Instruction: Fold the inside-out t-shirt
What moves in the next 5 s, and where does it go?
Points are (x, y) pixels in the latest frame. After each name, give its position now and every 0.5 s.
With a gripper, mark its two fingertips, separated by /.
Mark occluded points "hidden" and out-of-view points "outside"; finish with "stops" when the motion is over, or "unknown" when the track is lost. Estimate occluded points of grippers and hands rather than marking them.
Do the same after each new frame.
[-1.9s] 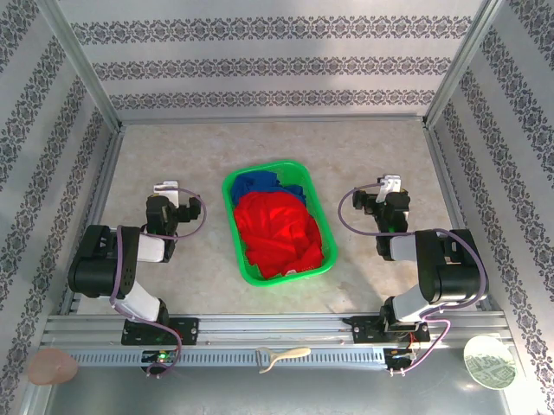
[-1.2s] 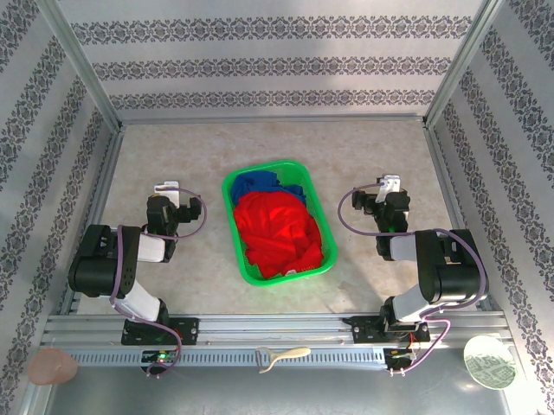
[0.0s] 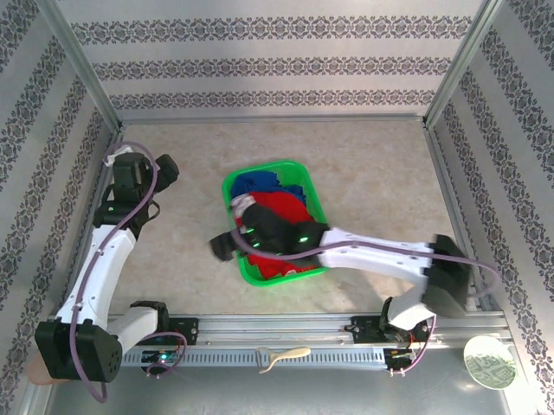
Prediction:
green plastic basket: (279, 222) (280, 221) (335, 195) (389, 169) (389, 169) (390, 158) (392, 149) stops
red t-shirt: (277, 233) (279, 232) (332, 204) (384, 176) (384, 176) (387, 166) (386, 156) (386, 156) (385, 144) (366, 141) (294, 170)
blue garment: (272, 211) (274, 210) (327, 185) (380, 161) (380, 161) (382, 153) (383, 145) stops
robot's left gripper: (137, 181)/(166, 163) (125, 167)/(152, 146) (136, 176)/(162, 157) (149, 191)/(174, 172) (164, 198)/(187, 181) (170, 205)/(194, 188) (174, 209)/(198, 193) (197, 209)/(220, 197) (206, 212)/(230, 202) (209, 196)/(233, 186) (211, 186)/(232, 176)
robot's right gripper: (215, 241)/(242, 229) (194, 253)/(224, 243) (284, 170)/(313, 172) (295, 168)/(325, 167) (323, 232)/(351, 241) (343, 194)/(368, 211) (358, 181)/(382, 196) (379, 136)/(398, 154) (394, 150)/(394, 150) (365, 55)/(366, 55) (296, 90)/(296, 90)

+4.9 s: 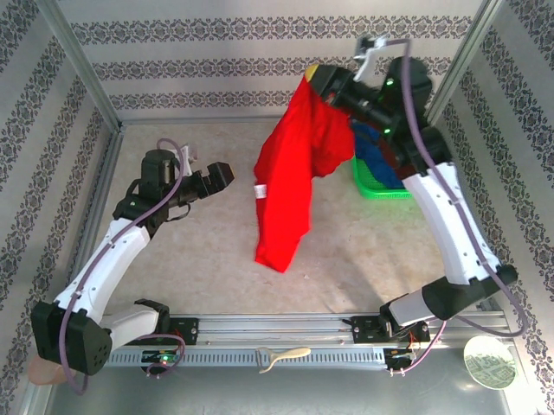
red t-shirt: (297, 166) (281, 187) (271, 199) (271, 199) (272, 197) (278, 196) (293, 197) (299, 199) (300, 199) (302, 194) (304, 187)
robot's left gripper: (211, 182)/(233, 173) (200, 201)/(225, 190) (188, 256)/(214, 244) (187, 247)/(213, 236) (190, 245)/(216, 233) (215, 243)/(241, 237) (233, 253)/(260, 250) (255, 259)/(282, 259) (269, 260)/(280, 261) (251, 181)/(263, 178) (294, 252)/(319, 264)
robot's right gripper: (310, 70)/(310, 70) (287, 135)/(301, 140) (251, 223)/(269, 217) (240, 220)/(259, 212) (268, 207)/(269, 207) (314, 186)/(314, 186) (343, 178)/(344, 178) (359, 180)/(359, 180) (359, 180)/(359, 180) (357, 129)/(357, 129) (350, 142)/(350, 142)

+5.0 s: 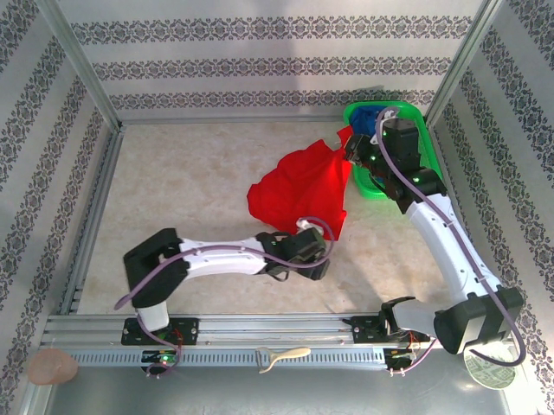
red t-shirt: (304, 187) (303, 186) (303, 185) (281, 143) (294, 125) (285, 98) (267, 66) (263, 132) (262, 176) (269, 188) (274, 195)
robot's left gripper: (295, 252)/(320, 264) (316, 237)/(340, 253) (324, 234)/(325, 234) (199, 96)/(199, 96) (146, 39)/(146, 39) (151, 36)/(151, 36) (126, 10)/(126, 10) (161, 104)/(161, 104) (186, 233)/(186, 233) (183, 248)/(189, 240) (191, 217)/(212, 208)
robot's right gripper: (350, 142)/(350, 142) (350, 140)/(351, 141) (351, 142)/(351, 142) (376, 102)/(376, 102) (432, 67)/(432, 67) (382, 64)/(382, 64) outside (332, 153)/(332, 153) (339, 233)/(339, 234) (352, 247)/(356, 251) (351, 226)/(364, 234)

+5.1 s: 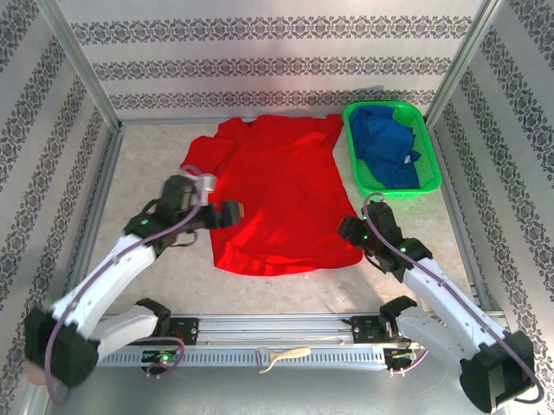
red t-shirt: (274, 195) (274, 195) (274, 195) (272, 193) (272, 192) (272, 192) (270, 191) (269, 190) (271, 183) stops
robot's left gripper: (215, 212)/(238, 210) (264, 244)/(280, 263) (271, 248)/(285, 267) (281, 248)/(281, 248) (278, 234)/(278, 235) (276, 235)/(276, 235) (260, 239)/(275, 255) (268, 237)/(286, 259) (284, 211)/(284, 211) (284, 218)/(285, 219) (281, 217)/(281, 217)
robot's right gripper: (344, 225)/(358, 233) (340, 227)/(365, 239) (351, 225)/(371, 242) (332, 236)/(345, 248) (299, 239)/(314, 254) (288, 222)/(298, 243) (290, 221)/(290, 221) (291, 218)/(291, 218) (306, 228)/(308, 234) (280, 238)/(280, 238) (280, 213)/(280, 213)

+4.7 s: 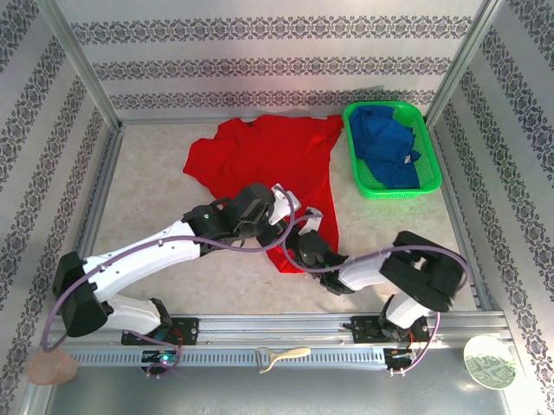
red t-shirt: (274, 180) (275, 185) (276, 187) (277, 183) (281, 193) (283, 198) (284, 204) (285, 208) (288, 204) (289, 200) (285, 198)
robot's left gripper: (283, 220)/(284, 221) (284, 209)/(285, 209) (290, 208)/(290, 209) (277, 211)/(277, 211) (295, 201)/(295, 201) (287, 218)/(287, 218) (335, 245)/(335, 245) (361, 248)/(361, 248) (369, 242)/(369, 243) (363, 235)/(363, 236) (354, 233)/(354, 233)
robot's right gripper: (278, 221)/(278, 221) (275, 224)/(275, 224) (271, 230)/(271, 230) (291, 203)/(291, 203) (270, 216)/(271, 216) (278, 199)/(283, 200) (268, 187)/(288, 192) (269, 185)/(291, 191) (276, 175)/(300, 183) (287, 189)/(305, 194) (297, 195)/(297, 195)

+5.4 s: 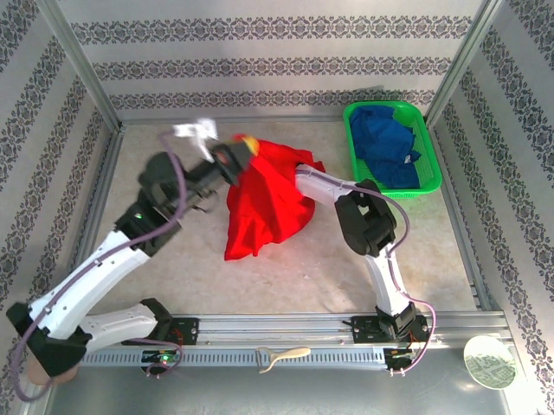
red t-shirt: (267, 195) (264, 187) (268, 179) (261, 171) (259, 160) (283, 140) (273, 169) (269, 151) (244, 156) (251, 163) (244, 166)
robot's left gripper: (257, 142)/(257, 142) (187, 160)/(188, 160) (180, 175)/(186, 164) (209, 157)/(219, 149) (269, 194)/(284, 192) (228, 168)/(251, 168) (239, 164)/(261, 164) (243, 133)/(243, 133) (241, 105)/(241, 105) (241, 114)/(241, 114) (240, 115)/(240, 115)
robot's right gripper: (276, 195)/(277, 195) (268, 187)/(269, 187) (271, 143)/(272, 143) (262, 123)/(263, 124) (260, 99)/(260, 99) (279, 85)/(279, 85) (276, 105)/(276, 106) (299, 105)/(299, 106) (293, 136)/(301, 147) (280, 139)/(294, 140) (253, 133)/(253, 133)

